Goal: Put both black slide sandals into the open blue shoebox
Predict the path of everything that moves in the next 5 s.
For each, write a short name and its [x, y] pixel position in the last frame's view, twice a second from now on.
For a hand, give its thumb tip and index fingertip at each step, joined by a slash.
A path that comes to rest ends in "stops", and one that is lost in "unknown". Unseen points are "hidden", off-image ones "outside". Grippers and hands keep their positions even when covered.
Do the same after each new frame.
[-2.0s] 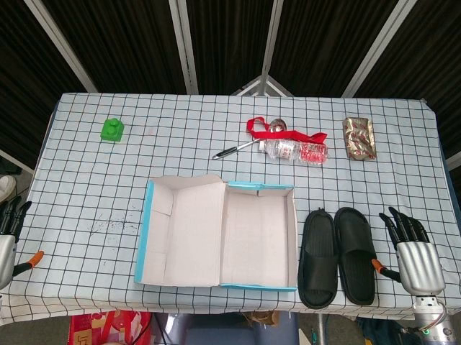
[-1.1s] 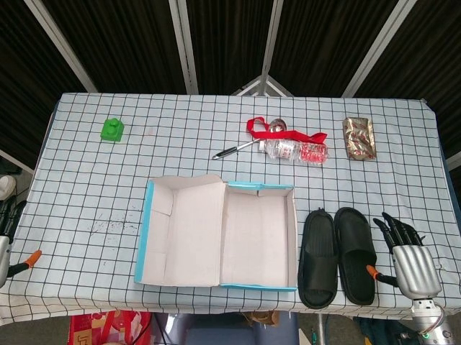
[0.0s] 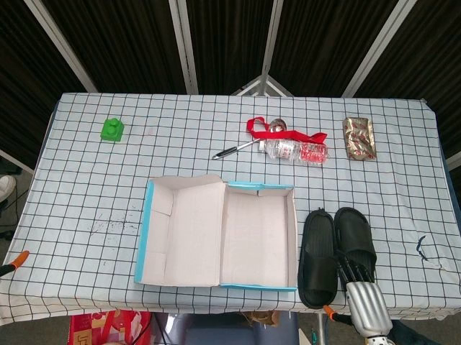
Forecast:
black slide sandal: [318, 259] [318, 259] [318, 259] [318, 256] [319, 254] [320, 254] [320, 254] [319, 254] [316, 251] [323, 229] [322, 214]
left robot hand: [27, 252]/[6, 202] [25, 252]/[2, 203] [27, 252]/[7, 201] [30, 251]/[9, 201] [33, 252]/[13, 202] [34, 253]/[15, 202] [32, 253]/[14, 203] [35, 253]/[17, 203] [35, 253]/[17, 203] [34, 252]/[15, 203] [31, 249]/[9, 200]
right robot hand: [325, 307]/[333, 257] [313, 313]/[319, 267] [305, 298]/[308, 252] [305, 286]/[308, 243] [307, 285]/[308, 244] [311, 288]/[311, 245] [314, 286]/[313, 244] [317, 286]/[311, 249] [311, 284]/[310, 248] [320, 265]/[320, 228] [322, 249]/[322, 209]

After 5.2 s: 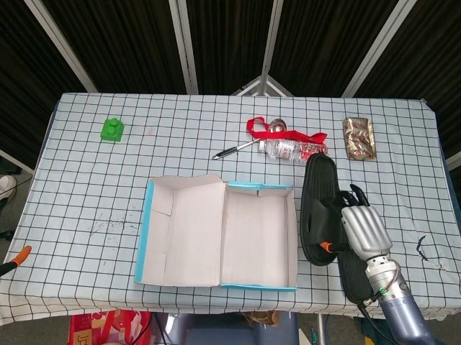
black slide sandal: [321, 209] [296, 215] [285, 223] [277, 234] [269, 232] [262, 231] [256, 234] [250, 234] [247, 234] [249, 233] [254, 233]
right robot hand: [321, 244]/[321, 202] [295, 239]/[302, 202] [287, 239]/[293, 206] [281, 249]/[286, 218] [271, 246]/[277, 218] [264, 244]/[271, 217] [257, 247]/[264, 219] [251, 246]/[258, 219] [246, 253]/[254, 227] [248, 257]/[256, 230] [252, 262]/[260, 232]

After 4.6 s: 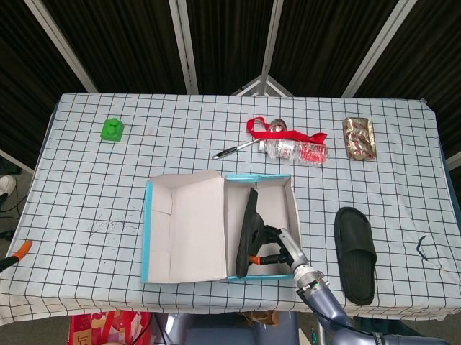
black slide sandal: [250, 233] [255, 233] [256, 236] [255, 236] [255, 236] [254, 236] [252, 238] [250, 239] [256, 233] [262, 226] [261, 224]
open blue shoebox: [221, 227] [226, 229] [230, 232] [230, 232] [229, 232] [229, 232] [226, 234] [224, 237] [229, 234] [236, 225] [237, 220]
right robot hand: [249, 258]/[256, 230] [253, 263]/[261, 233] [252, 267]/[261, 238] [250, 267]/[259, 238] [249, 268]/[259, 238] [248, 268]/[259, 237] [246, 270]/[257, 235] [245, 272]/[256, 228] [252, 265]/[263, 218] [257, 257]/[272, 210] [254, 253]/[272, 209]

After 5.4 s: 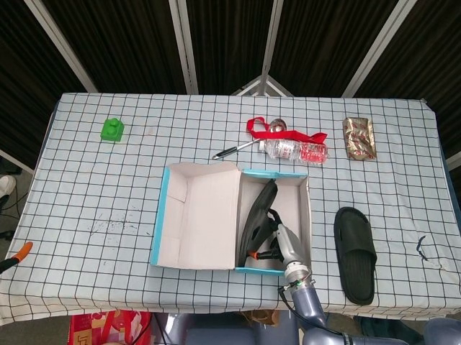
black slide sandal: [258, 224] [258, 222] [257, 222] [261, 223] [268, 225] [265, 231] [257, 232] [253, 236] [252, 238] [250, 236] [249, 234]
open blue shoebox: [234, 218] [235, 217] [235, 218] [235, 219] [235, 220] [232, 224] [228, 227] [225, 231] [225, 233] stops
right robot hand: [249, 253]/[269, 210] [249, 251]/[269, 207] [248, 251]/[269, 207] [251, 251]/[270, 206] [258, 251]/[274, 206] [256, 257]/[270, 210] [246, 257]/[261, 211] [244, 262]/[258, 214] [244, 265]/[255, 216] [243, 267]/[253, 217] [247, 264]/[255, 214]

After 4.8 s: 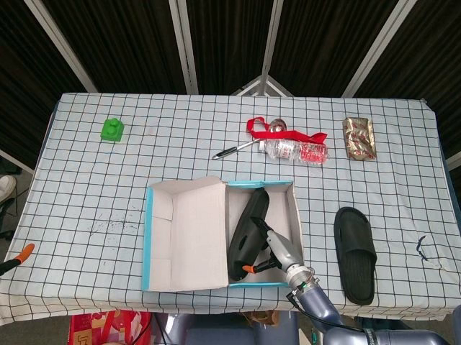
left robot hand: [34, 244]/[14, 198] [33, 244]/[13, 198] [32, 244]/[11, 198] [30, 243]/[8, 197] [31, 241]/[7, 195] [39, 237]/[19, 193] [40, 236]/[22, 192] [42, 236]/[24, 192] stops
right robot hand: [243, 267]/[251, 217] [252, 259]/[262, 209] [269, 262]/[269, 209] [331, 247]/[336, 192] [375, 256]/[375, 203] [384, 262]/[382, 211] [378, 268]/[376, 218] [369, 260]/[363, 212] [354, 254]/[347, 211] [349, 253]/[344, 212] [355, 251]/[347, 212]

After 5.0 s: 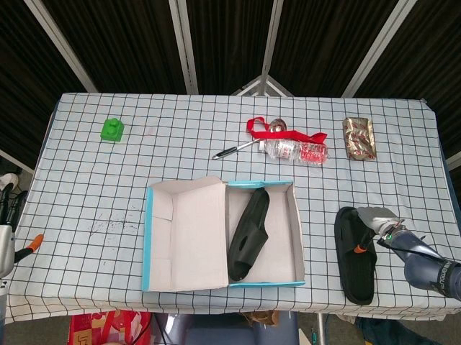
black slide sandal: [356, 255] [357, 254] [357, 251] [351, 241] [315, 220] [273, 216] [257, 222] [264, 224] [269, 227] [267, 232] [262, 237]
left robot hand: [43, 234]/[27, 191] [44, 236]/[28, 192] [42, 234]/[25, 190] [31, 233]/[8, 189] [27, 233]/[1, 190] [34, 235]/[10, 190] [34, 234]/[11, 191] [37, 234]/[15, 191] [39, 235]/[19, 191] stops
right robot hand: [355, 251]/[347, 212] [355, 249]/[349, 213] [357, 246]/[350, 210] [352, 237]/[349, 200] [321, 220]/[321, 179] [283, 220]/[285, 178] [269, 225]/[270, 185] [276, 228]/[274, 188] [279, 231]/[276, 192] [278, 236]/[274, 198] [273, 239]/[269, 202]

